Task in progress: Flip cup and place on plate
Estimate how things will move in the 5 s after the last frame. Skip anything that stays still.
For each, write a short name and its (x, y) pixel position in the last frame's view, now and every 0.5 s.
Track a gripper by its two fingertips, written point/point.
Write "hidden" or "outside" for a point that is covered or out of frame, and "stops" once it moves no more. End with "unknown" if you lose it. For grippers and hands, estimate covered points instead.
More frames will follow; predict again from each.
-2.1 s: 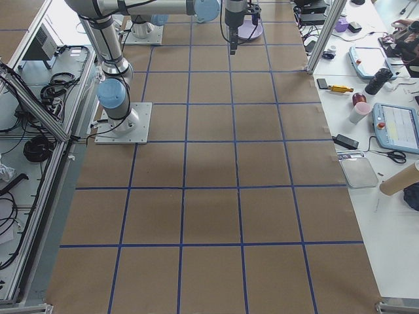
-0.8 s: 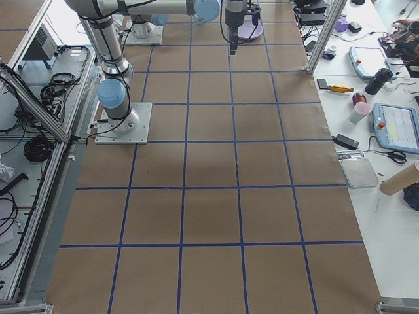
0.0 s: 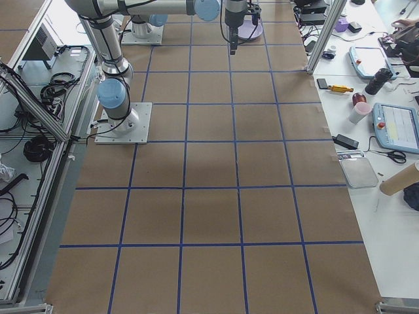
light blue cup: hidden hidden hidden hidden (245, 19) (245, 22) (245, 25) stops
right gripper: outside outside outside outside (240, 17)/(250, 18) (240, 20)/(250, 21) (240, 23)/(250, 25) (240, 25)/(250, 27) outside outside outside

